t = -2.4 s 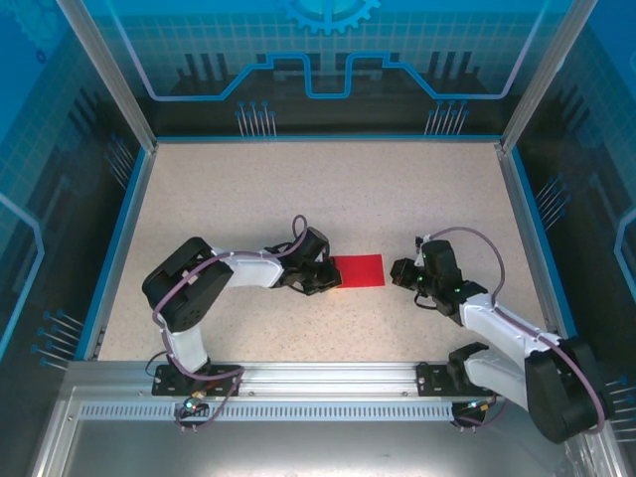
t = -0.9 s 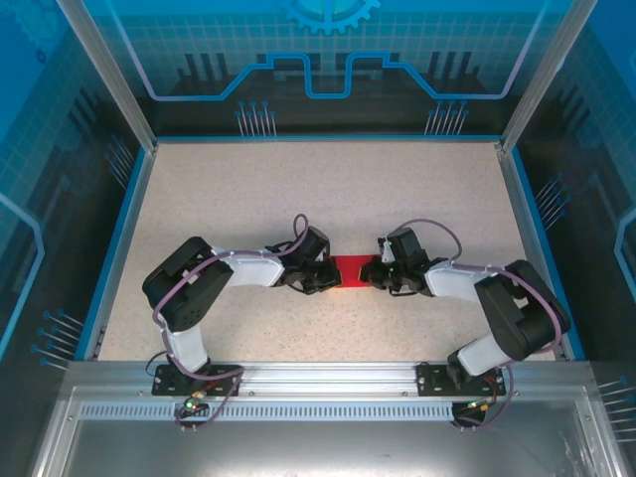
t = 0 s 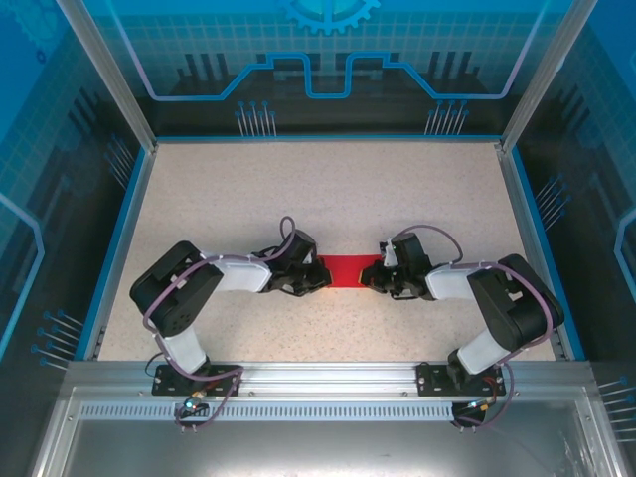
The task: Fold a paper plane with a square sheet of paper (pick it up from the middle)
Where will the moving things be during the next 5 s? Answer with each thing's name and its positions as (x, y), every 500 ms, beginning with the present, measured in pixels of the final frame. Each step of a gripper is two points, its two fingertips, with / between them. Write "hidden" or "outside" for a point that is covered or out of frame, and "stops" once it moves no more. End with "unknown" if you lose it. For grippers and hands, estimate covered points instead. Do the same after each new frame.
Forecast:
red folded paper: (347, 271) (347, 271) (349, 271) (350, 270) (350, 272) (351, 276) (346, 274) (333, 268) stops
robot's left gripper: (328, 283)/(328, 283) (315, 283)/(315, 283) (287, 266)/(295, 262) (267, 263)/(283, 253) (265, 264)/(283, 253) (267, 263)/(293, 249) (279, 262)/(306, 251) (299, 287)/(317, 277) (308, 297)/(323, 288) (311, 298)/(325, 289) (315, 291)/(328, 283)
robot's right gripper: (362, 281)/(362, 281) (362, 281)/(362, 281) (356, 272)/(356, 272) (315, 262)/(316, 262) (318, 290)/(319, 290) (350, 271)/(370, 271) (337, 260)/(356, 260) (328, 252)/(343, 252) (330, 247)/(343, 249) stops

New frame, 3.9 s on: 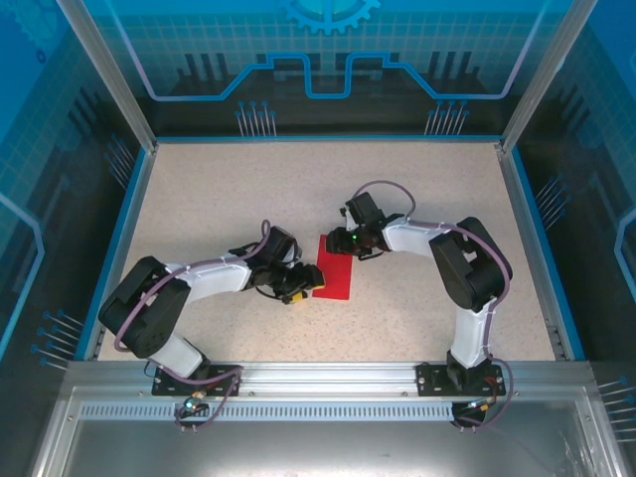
robot's left gripper: (307, 296)/(322, 287) (311, 298)/(325, 289) (314, 293)/(327, 285) (322, 283)/(332, 277) (330, 274)/(337, 270) (331, 276)/(339, 271) (332, 275)/(341, 270) (332, 274)/(338, 271) (331, 275)/(337, 271) (332, 270)/(338, 267) (333, 268)/(339, 265)
robot's right gripper: (330, 248)/(342, 249) (330, 245)/(342, 248) (330, 245)/(341, 248) (330, 245)/(341, 248) (330, 245)/(341, 248) (328, 247)/(338, 250) (338, 250)/(350, 254) (343, 275)/(352, 276) (341, 273)/(345, 274) stops

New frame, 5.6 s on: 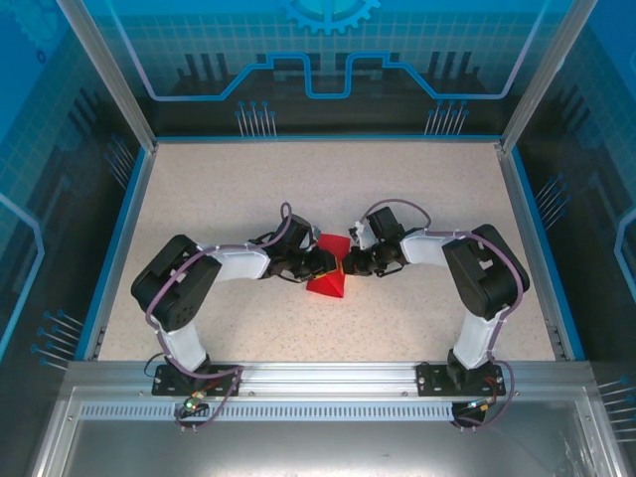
robot's right gripper: (342, 271)/(343, 271) (342, 273)/(343, 273) (343, 273)/(344, 273) (343, 274)/(344, 274) (342, 274)/(344, 274) (342, 274)/(344, 274) (341, 273)/(345, 274) (340, 275)/(343, 275) (336, 294)/(337, 294) (336, 296)/(337, 296) (330, 287)/(331, 287)

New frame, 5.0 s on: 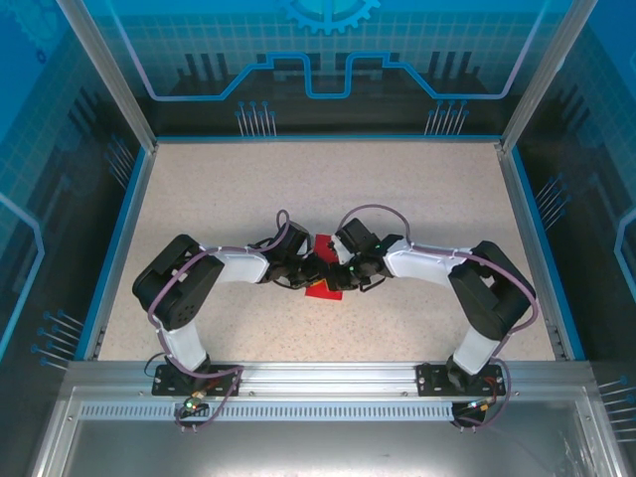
robot's left gripper: (325, 279)/(328, 277) (325, 279)/(327, 278) (324, 279)/(327, 278) (324, 279)/(327, 278) (325, 278)/(329, 276) (333, 280)/(335, 279) (329, 282)/(331, 281) (310, 262)/(312, 261) (317, 252)/(319, 251) (322, 270)/(323, 269) (321, 269)/(321, 269)
robot's right gripper: (330, 287)/(331, 287) (335, 291)/(335, 291) (346, 299)/(346, 298) (334, 293)/(335, 293) (335, 295)/(336, 295) (336, 295)/(336, 295) (336, 295)/(336, 295) (336, 294)/(336, 294) (338, 294)/(338, 294) (333, 287)/(333, 287) (329, 280)/(329, 280)

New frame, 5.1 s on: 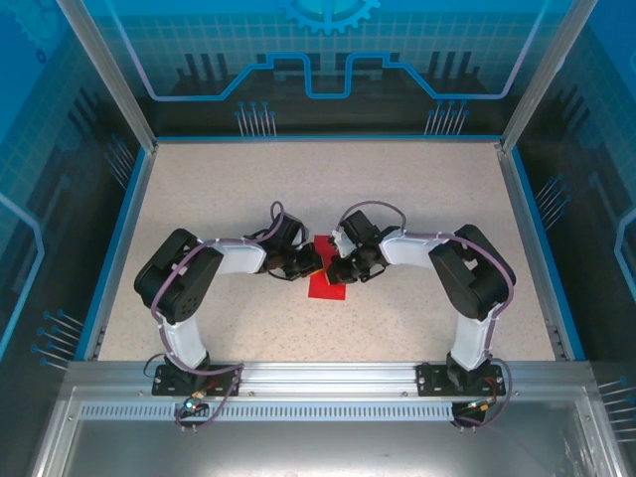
robot's right gripper: (330, 282)/(330, 282) (334, 288)/(334, 288) (345, 299)/(345, 299) (355, 277)/(359, 277) (340, 268)/(348, 270) (339, 268)/(340, 268) (342, 269)/(342, 270) (343, 271)/(343, 271) (343, 271)/(344, 271) (342, 269)/(346, 270) (352, 246)/(374, 250)

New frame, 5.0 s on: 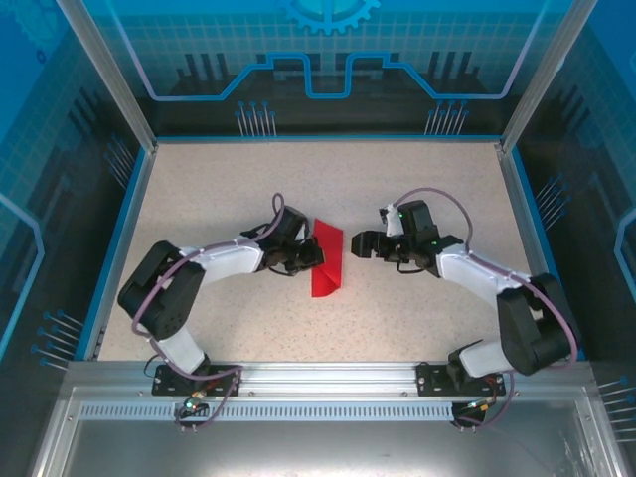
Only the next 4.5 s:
red folded paper: (327, 257) (282, 214) (299, 218) (320, 231) (324, 251) (324, 251) (326, 254) (339, 266) stops
robot's left gripper: (321, 262)/(322, 261) (294, 222)/(294, 222) (305, 237)/(305, 237) (318, 253)/(326, 260) (316, 235)/(340, 240) (250, 244)/(282, 235) (241, 245)/(272, 231) (263, 242)/(291, 230) (320, 254)/(336, 250) (327, 256)/(343, 251)
robot's right gripper: (353, 246)/(375, 249) (372, 237)/(402, 242) (397, 237)/(428, 248) (407, 239)/(437, 252) (396, 240)/(425, 251) (307, 251)/(324, 249) (292, 261)/(308, 258) (318, 284)/(332, 276) (353, 268)/(373, 272) (350, 273)/(368, 282)

